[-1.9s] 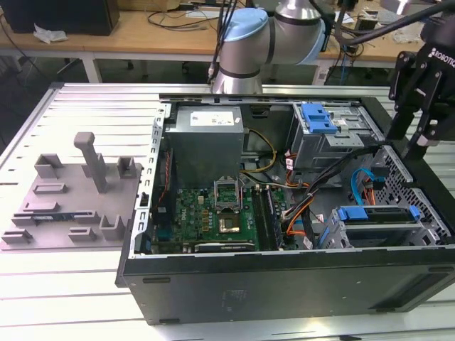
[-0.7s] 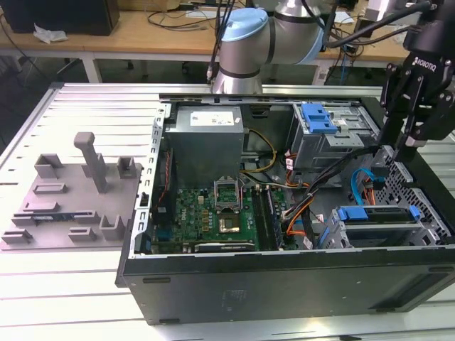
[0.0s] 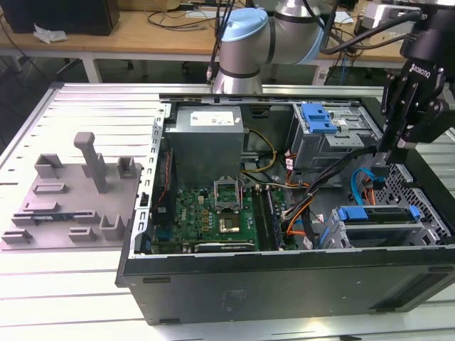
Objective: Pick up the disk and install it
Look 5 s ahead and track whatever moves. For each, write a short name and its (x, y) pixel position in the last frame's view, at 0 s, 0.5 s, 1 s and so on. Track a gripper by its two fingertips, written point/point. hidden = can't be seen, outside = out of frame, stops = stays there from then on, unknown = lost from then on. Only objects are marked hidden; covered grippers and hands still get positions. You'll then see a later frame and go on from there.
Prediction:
gripper: (387, 149)/(397, 161) (387, 152)/(395, 161) (395, 153)/(402, 162) (393, 155)/(399, 164) (388, 156)/(394, 164) (389, 160)/(395, 168) (383, 162)/(389, 169) (382, 164)/(388, 171) (379, 163)/(386, 170) stops

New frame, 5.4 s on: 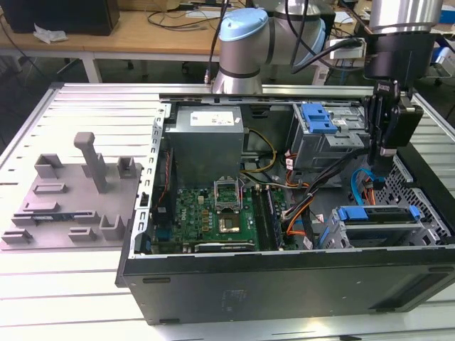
gripper: (378, 164)/(384, 170) (378, 165)/(384, 171) (377, 165)/(383, 171) (379, 167)/(380, 169) (379, 167)/(380, 169) (380, 165)/(382, 167) (384, 169)/(386, 171) (388, 173)/(390, 174) (393, 175)/(395, 177) (397, 179)/(399, 181) (396, 181)/(398, 184)

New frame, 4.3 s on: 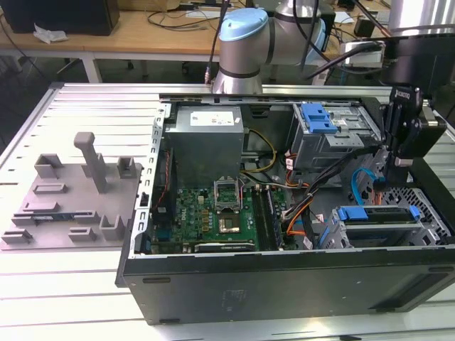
gripper: (396, 178)/(398, 180) (396, 181)/(398, 183) (396, 183)/(398, 185) (396, 185)/(398, 188) (394, 185)/(396, 187) (393, 184)/(395, 186) (393, 184)/(396, 187) (394, 186)/(396, 188) (392, 183)/(394, 186) (395, 185)/(397, 188) (397, 187)/(399, 190)

